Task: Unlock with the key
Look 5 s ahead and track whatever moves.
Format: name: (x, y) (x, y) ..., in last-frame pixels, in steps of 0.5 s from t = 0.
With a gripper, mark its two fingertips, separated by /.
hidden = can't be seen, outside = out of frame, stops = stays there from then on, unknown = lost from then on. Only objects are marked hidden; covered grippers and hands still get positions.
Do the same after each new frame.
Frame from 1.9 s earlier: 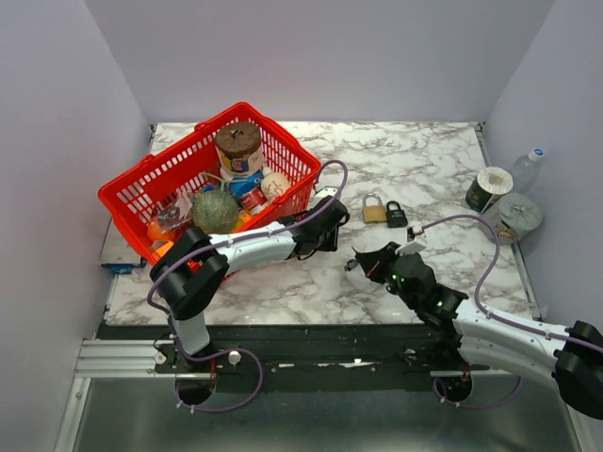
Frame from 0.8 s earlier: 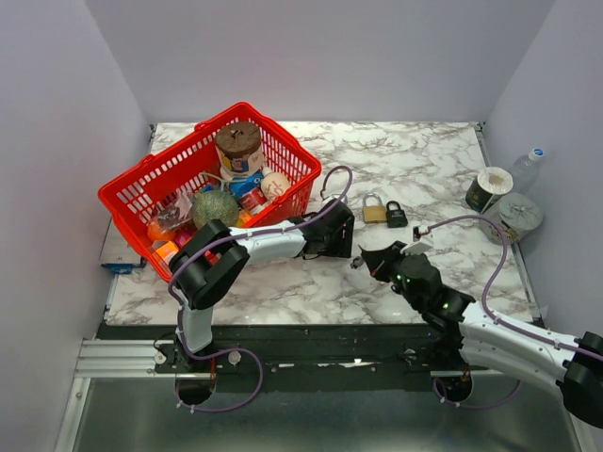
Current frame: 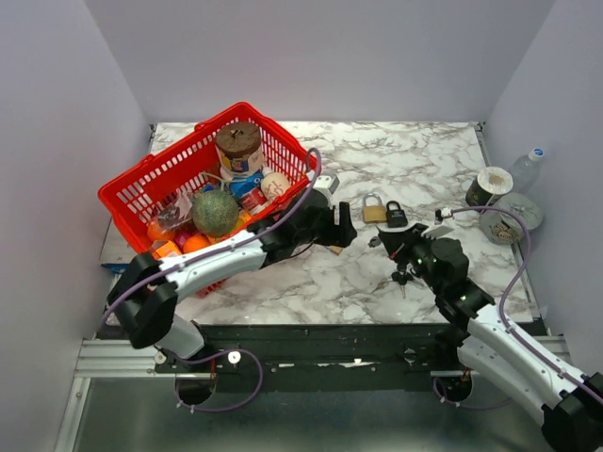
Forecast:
key with small figurine keychain: (376, 239) (358, 243) (352, 245) (351, 245) (355, 245) (360, 245) (361, 248) (355, 250) (352, 253) (352, 256) (364, 246)
robot's left gripper: (333, 229)/(356, 234) (347, 209)/(365, 225) (360, 221)/(367, 230) (366, 228)/(366, 228) (364, 229)/(364, 229) (368, 231)/(368, 231) (366, 235)/(366, 235) (363, 234)/(363, 234) (362, 235)/(362, 235) (363, 235)/(363, 235) (352, 224)/(364, 243)
robot's right gripper: (380, 233)/(380, 233) (364, 232)/(364, 232) (363, 233)/(363, 233) (363, 231)/(363, 231) (362, 233)/(362, 233) (360, 244)/(365, 232) (363, 246)/(372, 234) (355, 250)/(363, 239) (352, 242)/(355, 239) (355, 242)/(355, 242) (360, 241)/(360, 241)

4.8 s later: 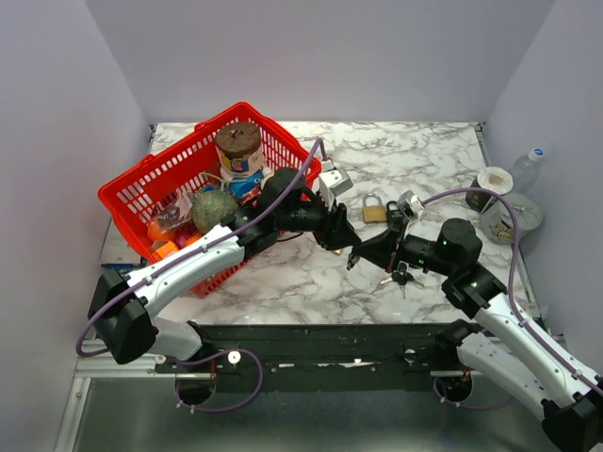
small brass padlock with long shackle: (333, 246) hidden hidden hidden hidden hidden hidden hidden hidden hidden (343, 211)
key with small figurine keychain: (352, 259) (381, 225) (402, 200) (402, 200) (402, 200) (402, 200) (402, 200) (402, 200) (399, 204) (378, 231) (348, 266)
robot's left gripper: (356, 231)/(363, 241) (353, 236)/(370, 256) (337, 260)/(362, 265) (334, 253)/(359, 254) (334, 238)/(359, 241) (335, 230)/(359, 236) (333, 233)/(351, 236) (333, 238)/(347, 241) (338, 238)/(345, 239) (350, 227)/(357, 227) (339, 219)/(347, 219)
robot's right gripper: (354, 246)/(354, 246) (380, 222)/(380, 222) (401, 193)/(401, 193) (406, 193)/(406, 193) (406, 193)/(406, 193) (406, 193)/(406, 193) (406, 193)/(406, 193) (406, 193)/(406, 193) (406, 197)/(406, 197) (376, 228)/(376, 228) (351, 257)/(351, 257)

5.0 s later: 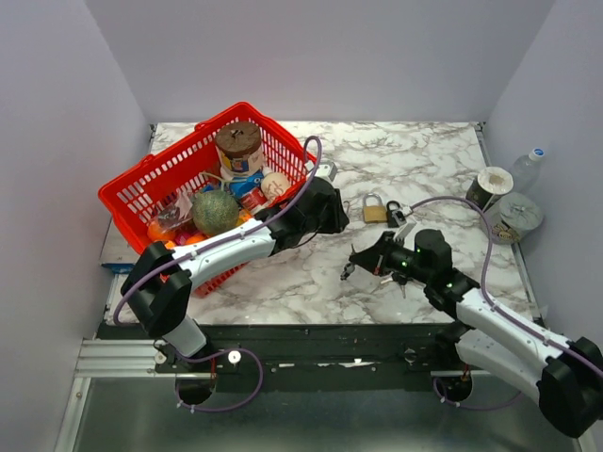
small brass padlock with long shackle: (343, 211) (342, 210) (342, 209) (341, 208) (341, 208) (341, 207) (342, 206) (343, 204) (342, 201) (340, 198) (339, 195)
key with small figurine keychain: (349, 266) (344, 260) (339, 253) (335, 248) (334, 248) (333, 247) (333, 245) (331, 242) (330, 239) (329, 234) (328, 233)
robot's left gripper: (340, 219)/(347, 219) (339, 216)/(346, 216) (340, 216)/(347, 216) (340, 216)/(347, 216) (340, 216)/(347, 217) (340, 216)/(347, 216) (341, 214)/(348, 214) (340, 213)/(348, 213) (339, 209)/(347, 209) (337, 205)/(345, 205) (336, 205)/(344, 205)
robot's right gripper: (351, 256)/(351, 256) (343, 241)/(343, 241) (340, 238)/(340, 238) (338, 236)/(338, 236) (338, 237)/(338, 237) (338, 235)/(338, 235) (339, 232)/(339, 232) (339, 230)/(339, 230) (338, 226)/(338, 226) (336, 221)/(336, 221) (335, 220)/(335, 220)

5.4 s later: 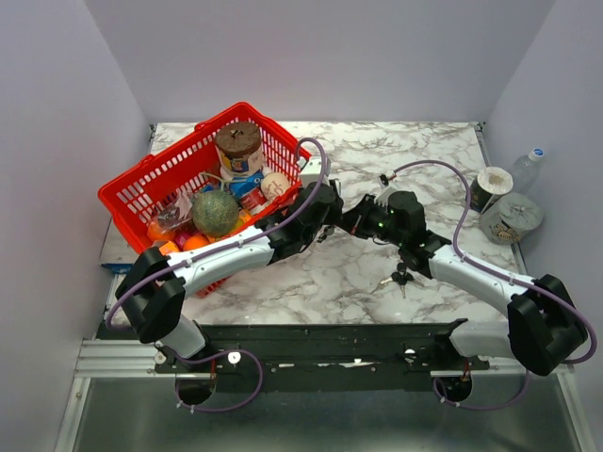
small brass padlock with long shackle: (337, 193) (336, 190) (339, 190) (343, 188) (356, 187) (357, 190) (357, 203) hidden hidden hidden hidden
key with small figurine keychain: (327, 232) (326, 229) (328, 227) (334, 225) (349, 225) (353, 228) (350, 239) (337, 244) (339, 245) (339, 238) (339, 231)
robot's left gripper: (335, 203)/(343, 203) (334, 200)/(342, 200) (338, 200)/(346, 200) (341, 198)/(349, 198) (358, 198)/(365, 199) (361, 199)/(368, 201) (353, 217)/(361, 218) (342, 222)/(350, 224) (340, 229)/(347, 231) (339, 222)/(346, 224) (327, 213)/(334, 214)
robot's right gripper: (334, 217)/(334, 217) (334, 214)/(334, 214) (336, 210)/(336, 210) (341, 208)/(341, 208) (358, 208)/(358, 208) (360, 209)/(360, 209) (361, 227)/(364, 226) (367, 233)/(380, 231) (380, 229)/(395, 227) (391, 230)/(409, 228) (390, 232)/(410, 230)

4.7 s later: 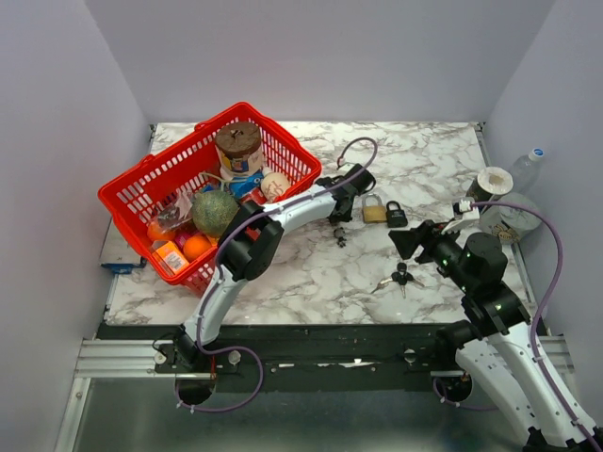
small silver key: (379, 286) (379, 286) (379, 286) (379, 286) (379, 286) (379, 286) (375, 286) (363, 282) (354, 276) (353, 279) (349, 281)
robot's left gripper: (331, 216)/(338, 217) (322, 212)/(339, 215) (330, 206)/(353, 215) (352, 185)/(379, 203) (331, 208)/(355, 230) (326, 229)/(349, 248) (325, 226)/(349, 245) (323, 225)/(347, 244) (322, 224)/(346, 243) (322, 224)/(346, 243) (320, 228)/(343, 248)
robot's right gripper: (391, 231)/(409, 230) (390, 232)/(411, 230) (391, 237)/(412, 236) (392, 247)/(413, 247) (383, 259)/(400, 260) (366, 283)/(381, 285) (369, 284)/(384, 287) (352, 272)/(357, 273) (348, 264)/(361, 263) (347, 273)/(358, 269) (338, 270)/(349, 267)

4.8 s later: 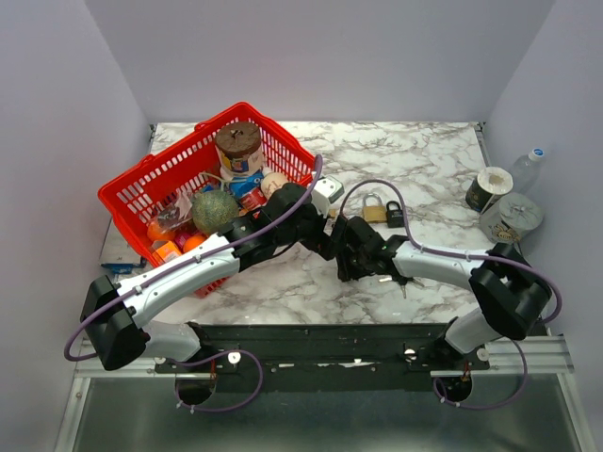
small silver key: (347, 281) (352, 281) (358, 281) (353, 263) (345, 236) (340, 232) (338, 232) (339, 233) (339, 238) (338, 254) (337, 269)
robot's left gripper: (322, 224)/(346, 243) (317, 230)/(341, 250) (317, 227)/(341, 247) (316, 220)/(340, 239) (321, 215)/(340, 241) (336, 227)/(350, 254) (342, 232)/(351, 251) (345, 239)/(347, 243) (345, 245)/(345, 245) (340, 267)/(340, 267) (338, 280)/(338, 280)
robot's right gripper: (339, 275)/(351, 271) (343, 268)/(348, 268) (350, 270)/(350, 270) (349, 258)/(349, 258) (350, 230)/(350, 230) (344, 228)/(344, 228) (341, 226)/(341, 226) (341, 228)/(341, 228) (346, 230)/(346, 230) (351, 238)/(363, 230) (333, 263)/(336, 257)

